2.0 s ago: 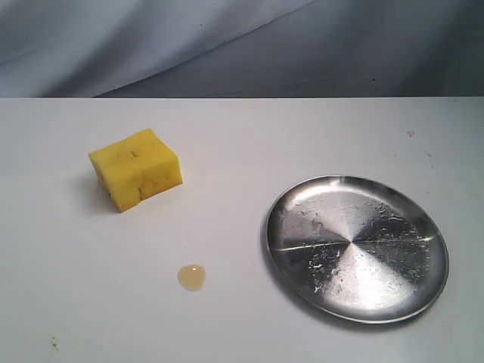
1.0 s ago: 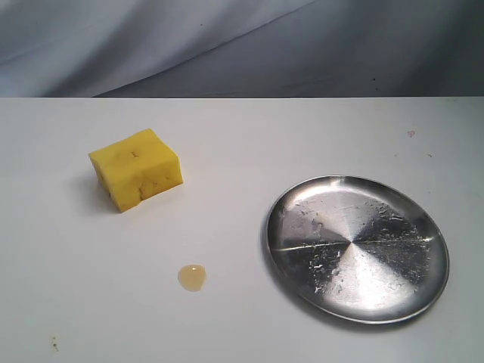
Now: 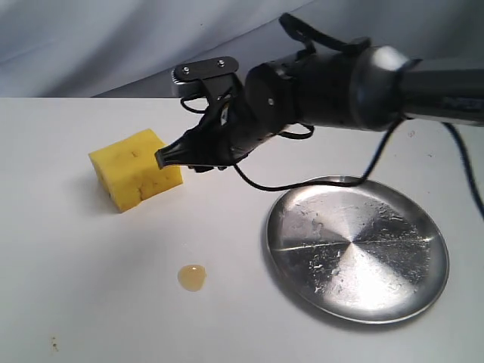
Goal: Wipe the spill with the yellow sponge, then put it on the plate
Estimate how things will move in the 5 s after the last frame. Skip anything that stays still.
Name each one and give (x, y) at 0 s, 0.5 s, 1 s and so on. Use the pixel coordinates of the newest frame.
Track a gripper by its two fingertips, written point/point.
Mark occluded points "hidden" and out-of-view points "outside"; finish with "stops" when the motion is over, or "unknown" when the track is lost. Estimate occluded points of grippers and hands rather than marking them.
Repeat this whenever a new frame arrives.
yellow sponge: (136, 169) (136, 169) (136, 169) (141, 173) (118, 209) (156, 246) (175, 267) (160, 234) (189, 255) (174, 280) (213, 202)
robot's right gripper: (186, 159)/(207, 153) (141, 153)/(186, 144) (134, 158)/(174, 152) (156, 170)/(162, 169) (128, 182)/(134, 179) (207, 266)/(213, 263) (191, 258)/(196, 255) (176, 209)/(181, 207) (201, 260)/(206, 257) (169, 279)/(174, 275) (240, 195)/(244, 193)

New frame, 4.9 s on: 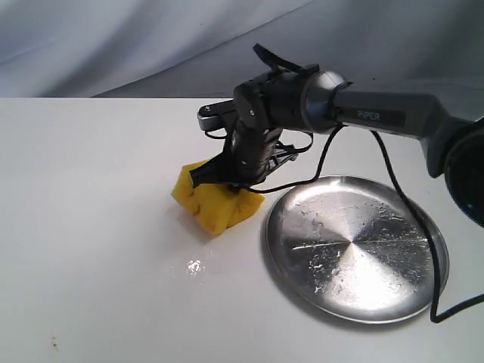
yellow sponge: (218, 195) (193, 229) (169, 262) (194, 252) (251, 213) (309, 174) (327, 211) (342, 240) stops
robot's right gripper: (233, 192)/(237, 190) (207, 253)/(211, 249) (176, 298)/(180, 294) (197, 208)/(201, 206) (243, 145)/(247, 143) (319, 166)/(323, 164) (346, 213)/(357, 210) (333, 216)/(381, 205) (395, 142)/(405, 142) (423, 217)/(424, 217) outside

